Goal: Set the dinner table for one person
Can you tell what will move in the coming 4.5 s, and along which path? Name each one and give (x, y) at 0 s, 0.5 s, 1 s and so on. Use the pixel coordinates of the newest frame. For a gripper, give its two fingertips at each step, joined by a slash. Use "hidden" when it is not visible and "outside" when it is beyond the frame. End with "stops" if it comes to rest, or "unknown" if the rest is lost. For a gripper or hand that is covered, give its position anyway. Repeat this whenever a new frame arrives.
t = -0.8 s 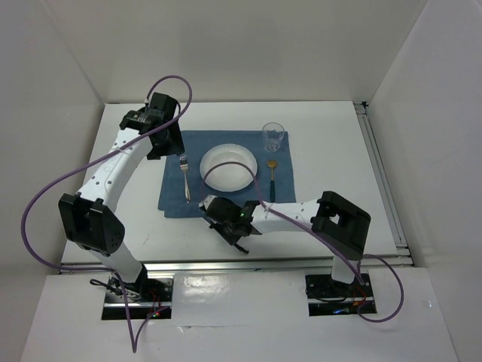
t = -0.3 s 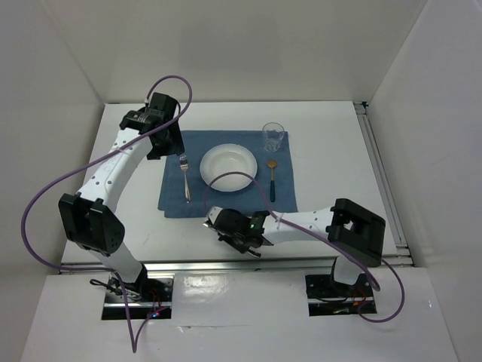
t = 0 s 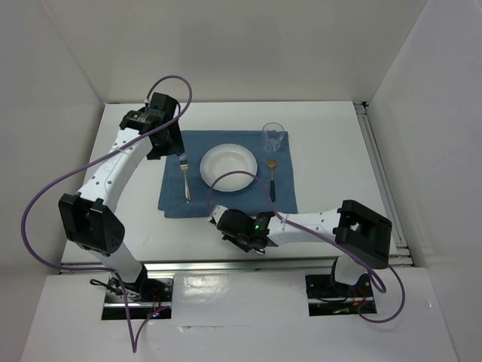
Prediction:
silver table knife: (236, 237) (244, 217) (264, 200) (286, 192) (286, 192) (286, 192) (283, 181) stops
robot's right gripper: (243, 241)/(243, 240) (244, 230)/(245, 229) (268, 194)/(269, 194) (275, 184)/(279, 184) (279, 194)/(290, 194) (285, 195)/(288, 195) (284, 180)/(287, 180) (277, 184)/(285, 184) (292, 148)/(318, 154) unknown

